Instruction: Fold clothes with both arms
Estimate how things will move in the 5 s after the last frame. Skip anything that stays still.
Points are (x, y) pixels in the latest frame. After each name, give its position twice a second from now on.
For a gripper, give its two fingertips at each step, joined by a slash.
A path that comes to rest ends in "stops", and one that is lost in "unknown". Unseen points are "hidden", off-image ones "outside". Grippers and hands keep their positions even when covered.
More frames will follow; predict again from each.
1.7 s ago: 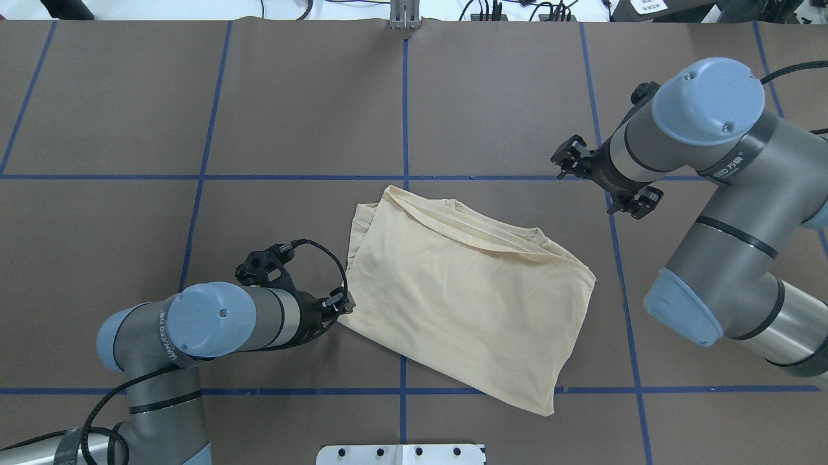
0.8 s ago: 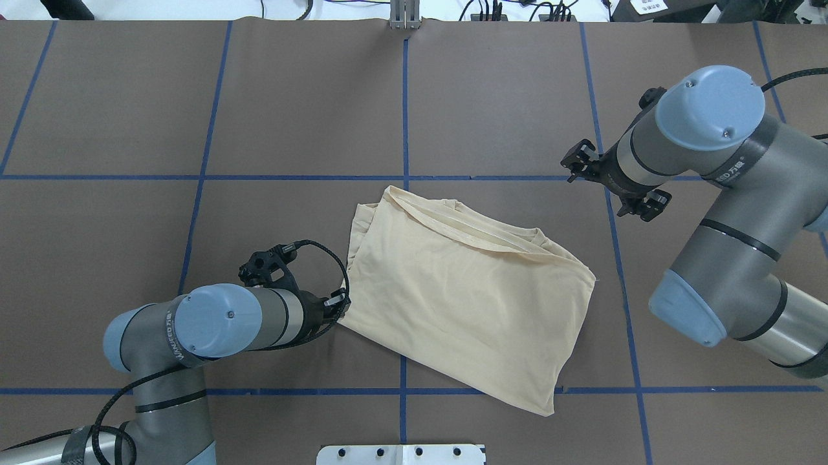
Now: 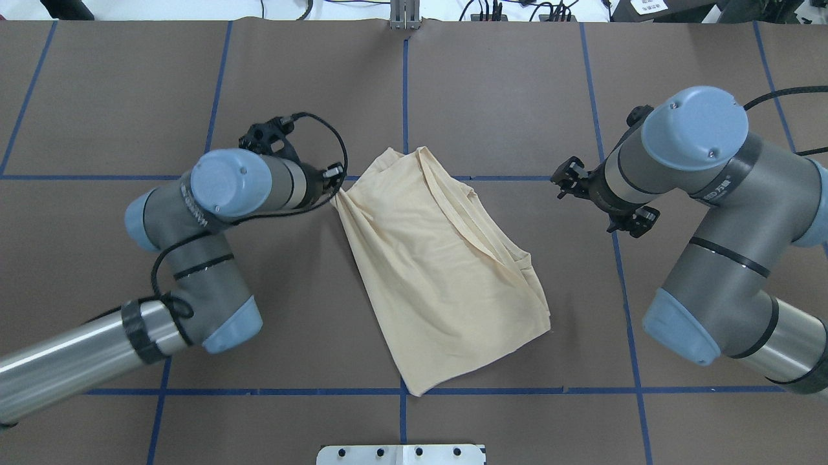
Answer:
cream shirt: (441, 266) (414, 240) (388, 214) (388, 214) (388, 214) (388, 214) (388, 214) (388, 214) (388, 213) (390, 215) (392, 220)
robot's left gripper: (332, 191)/(332, 191) (328, 101)/(330, 99) (278, 95)/(301, 81) (249, 101)/(273, 86) (244, 105)/(270, 89) (245, 107)/(270, 91) (245, 107)/(270, 91) (241, 110)/(266, 94) (239, 111)/(264, 95) (244, 118)/(269, 102) (277, 181)/(300, 163)
robot's right gripper: (563, 195)/(609, 225) (514, 240)/(556, 274) (470, 311)/(505, 352) (457, 300)/(474, 347) (458, 276)/(466, 324) (451, 286)/(460, 333) (449, 295)/(459, 339) (451, 292)/(453, 301) (452, 291)/(452, 292) (456, 294)/(457, 295) (462, 312)/(463, 313)

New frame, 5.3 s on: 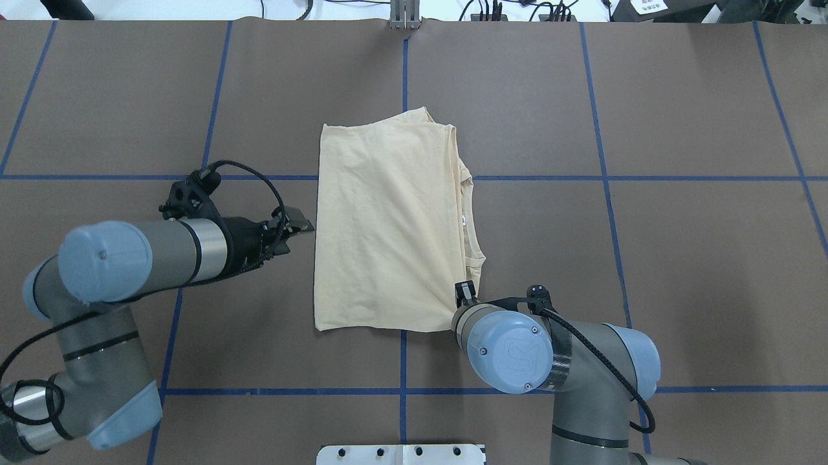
cream shirt: (395, 225) (395, 224) (395, 223) (395, 223) (395, 223) (395, 223) (396, 220) (398, 213) (401, 206) (403, 196) (400, 186)
robot's left gripper: (290, 249)/(312, 229) (309, 324)/(332, 305) (312, 329)/(332, 313) (318, 330)/(336, 316) (320, 334)/(336, 322) (325, 330)/(327, 328) (334, 326)/(334, 326) (341, 319)/(341, 318) (333, 234)/(333, 234) (326, 170)/(326, 170) (330, 149)/(330, 149)
robot's right gripper: (464, 316)/(464, 317) (464, 314)/(464, 315) (464, 312)/(464, 314) (464, 312)/(465, 314) (465, 312)/(465, 314) (465, 312)/(465, 313) (469, 311)/(470, 313) (486, 312)/(486, 313) (482, 241)/(483, 243) (465, 169)/(465, 171) (461, 142)/(461, 143)

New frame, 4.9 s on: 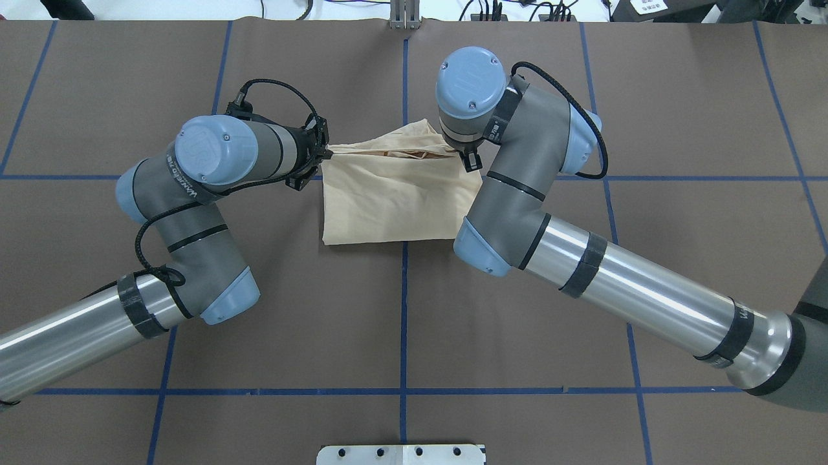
cream shirt: (401, 189) (396, 177) (396, 170) (395, 163) stops
robot's left gripper: (328, 153)/(329, 152) (326, 136)/(326, 136) (330, 130)/(330, 129) (319, 115)/(320, 113) (284, 105)/(301, 77) (203, 125)/(238, 101) (47, 139)/(88, 141) outside outside outside outside
robot's right gripper: (462, 145)/(462, 146) (459, 129)/(459, 130) (458, 120)/(459, 122) (457, 96)/(463, 112) (491, 54)/(513, 90) (588, 59)/(625, 87) (738, 58)/(787, 70) outside outside outside outside

